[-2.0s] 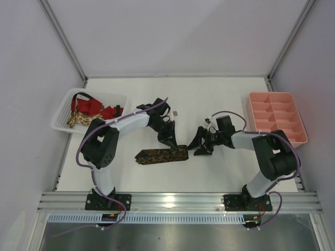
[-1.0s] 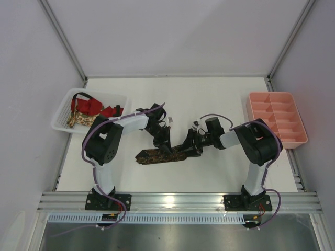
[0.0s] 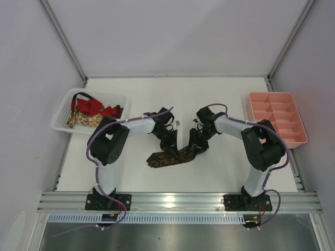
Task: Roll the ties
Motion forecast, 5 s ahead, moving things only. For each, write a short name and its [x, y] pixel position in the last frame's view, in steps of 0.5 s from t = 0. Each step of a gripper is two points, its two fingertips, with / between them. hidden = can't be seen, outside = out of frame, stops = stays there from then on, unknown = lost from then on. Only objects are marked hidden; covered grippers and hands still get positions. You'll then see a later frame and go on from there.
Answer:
dark patterned tie: [172, 157] [188, 161] [201, 160] [204, 159] [202, 160] [197, 160] [192, 159] stops
robot's left gripper: [178, 156]/[178, 156] [178, 159]/[178, 159] [175, 162]/[175, 162] [162, 166]/[162, 166] [157, 164]/[157, 164] [156, 163]/[156, 163] [172, 151]/[172, 151] [189, 149]/[189, 149] [196, 153]/[196, 153] [193, 159]/[193, 159] [189, 162]/[189, 162]
robot's right gripper: [188, 154]/[192, 155] [207, 157]/[212, 157] [213, 154]/[218, 153] [213, 156]/[217, 153] [206, 161]/[210, 158] [190, 165]/[201, 160] [199, 140]/[213, 143] [200, 149]/[211, 155] [199, 149]/[209, 156] [198, 151]/[207, 158] [194, 154]/[202, 160]

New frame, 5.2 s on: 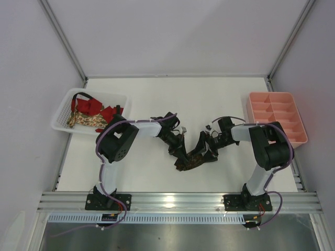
dark patterned tie: [190, 161] [190, 158] [207, 132] [245, 112] [260, 124] [269, 133] [268, 135] stops
robot's left gripper: [189, 161]/[189, 161] [187, 161]/[187, 161] [175, 151]/[176, 151] [172, 159]/[172, 159] [173, 161]/[173, 161] [173, 162]/[173, 162] [173, 163]/[173, 163] [173, 163]/[173, 163] [172, 162]/[173, 162] stops
robot's right gripper: [192, 155]/[200, 162] [190, 160]/[191, 161] [201, 128]/[205, 130] [249, 109]/[250, 114] [273, 123]/[273, 127] [274, 132]/[274, 137] [269, 136]/[270, 140] [268, 136]/[269, 141] [269, 135]/[271, 142] [268, 134]/[271, 143] [266, 134]/[270, 143]

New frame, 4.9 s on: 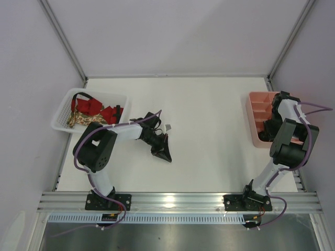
robot's left gripper: [171, 161]/[171, 160] [171, 161]/[171, 161] [171, 161]/[171, 161] [171, 161]/[171, 161] [171, 161]/[171, 161] [171, 161]/[171, 161] [170, 162]/[171, 162] [170, 162]/[171, 162] [170, 161]/[171, 161] [169, 164]/[170, 163] [162, 154]/[170, 151]
robot's right gripper: [266, 134]/[270, 143] [267, 131]/[271, 143] [269, 128]/[274, 141] [269, 132]/[273, 141] [268, 137]/[270, 142] [269, 135]/[272, 143] [273, 134]/[276, 141] [271, 137]/[273, 141] [267, 135]/[270, 140] [245, 117]/[255, 127] [211, 139]/[228, 146]

